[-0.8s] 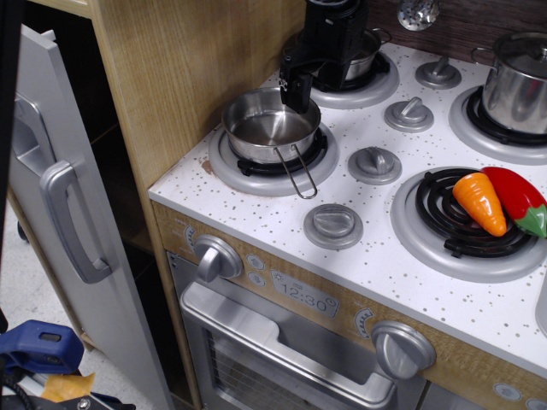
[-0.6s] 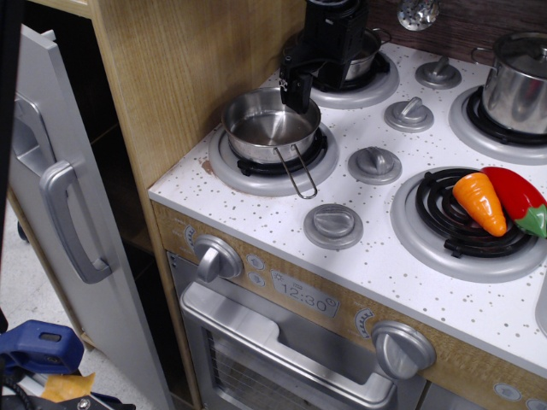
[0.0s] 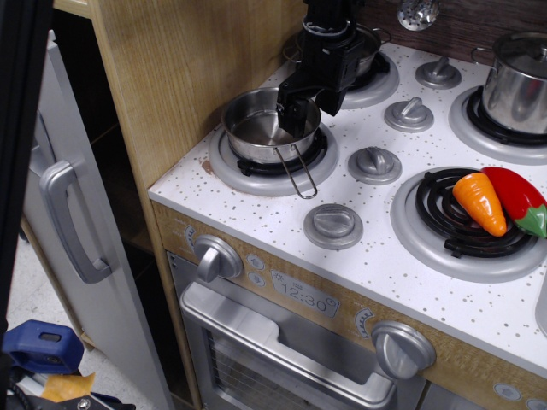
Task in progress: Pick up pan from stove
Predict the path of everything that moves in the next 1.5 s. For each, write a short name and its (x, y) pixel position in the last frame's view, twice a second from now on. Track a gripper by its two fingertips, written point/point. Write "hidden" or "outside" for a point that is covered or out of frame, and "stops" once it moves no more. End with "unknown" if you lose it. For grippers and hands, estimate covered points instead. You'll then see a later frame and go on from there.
black robot gripper: (297, 134)/(329, 113) (295, 132)/(324, 113) (300, 128)/(318, 117) (304, 125)/(312, 120)

